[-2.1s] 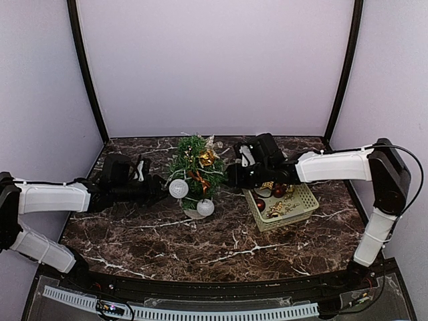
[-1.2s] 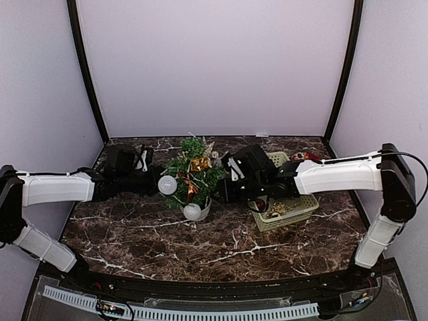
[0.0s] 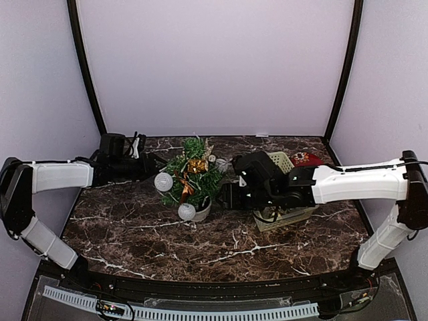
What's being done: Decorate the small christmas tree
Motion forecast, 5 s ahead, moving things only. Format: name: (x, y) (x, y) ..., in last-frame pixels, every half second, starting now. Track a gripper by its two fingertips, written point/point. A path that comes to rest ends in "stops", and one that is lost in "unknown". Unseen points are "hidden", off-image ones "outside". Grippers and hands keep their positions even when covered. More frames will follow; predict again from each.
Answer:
copper ribbon bow: hidden (259, 179) (259, 179) (259, 179) (259, 180) (259, 181) (259, 181) (259, 181) (259, 181) (259, 179) (272, 165)
robot's left gripper: (160, 170)/(169, 165) (126, 162)/(141, 155) (113, 166)/(131, 162) (113, 167)/(131, 167) (114, 167)/(133, 169) (114, 169)/(132, 170) (113, 168)/(132, 169) (114, 167)/(132, 169) (114, 165)/(132, 167) stops
robot's right gripper: (217, 198)/(234, 199) (262, 169)/(279, 171) (270, 171)/(279, 171) (265, 171)/(271, 171) (263, 171)/(269, 171) (267, 173)/(267, 173) (268, 162)/(271, 162) (256, 172)/(264, 172) (260, 176)/(266, 175) (265, 172)/(265, 172) (274, 148)/(274, 148)

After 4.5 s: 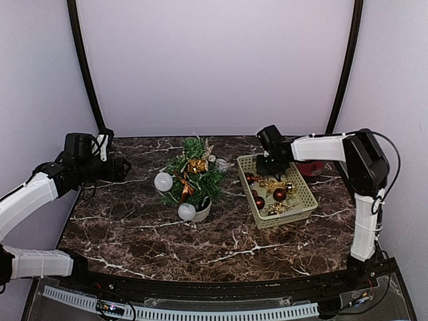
copper ribbon bow: (259, 179) (273, 164) (285, 185) (259, 181) (227, 178) (219, 180) (218, 183) (215, 177) stops
robot's right gripper: (265, 170)/(265, 170) (275, 148)/(275, 148) (282, 170)/(282, 170) (260, 163)/(260, 163) (224, 164)/(224, 164) (212, 162)/(212, 162) (209, 169)/(209, 169) (211, 164)/(215, 164) (223, 161)/(234, 162) (272, 153)/(284, 155) (267, 181)/(276, 179)

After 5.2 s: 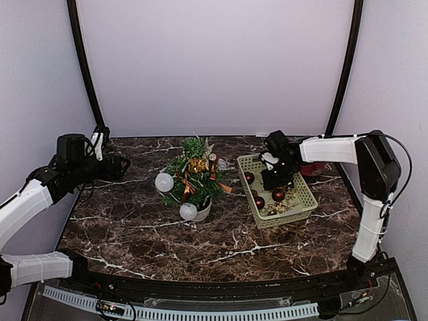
gold berry sprig: (288, 195) (280, 190) (273, 180) (270, 175) (257, 153) (233, 140) (203, 136) (187, 144) (185, 147) (187, 146) (188, 145)
robot's right gripper: (266, 187)/(272, 185) (269, 189)/(270, 188) (275, 173)/(275, 173) (276, 164)/(276, 164) (261, 143)/(261, 143) (244, 130)/(244, 130) (197, 124)/(197, 124) (188, 131)/(188, 131) (189, 144)/(189, 144) (197, 143)/(197, 143) (202, 138)/(202, 138)

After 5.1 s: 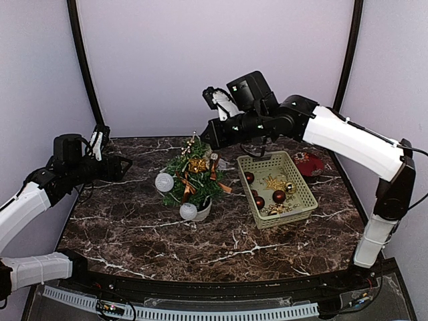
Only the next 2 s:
robot's left gripper: (115, 160)/(132, 162) (115, 160)/(132, 162) (111, 157)/(128, 160) (110, 165)/(129, 162) (86, 180)/(107, 176)
robot's right gripper: (202, 138)/(202, 138) (197, 139)/(206, 137) (205, 128)/(225, 124) (282, 140)/(304, 145) (336, 160)/(357, 168)

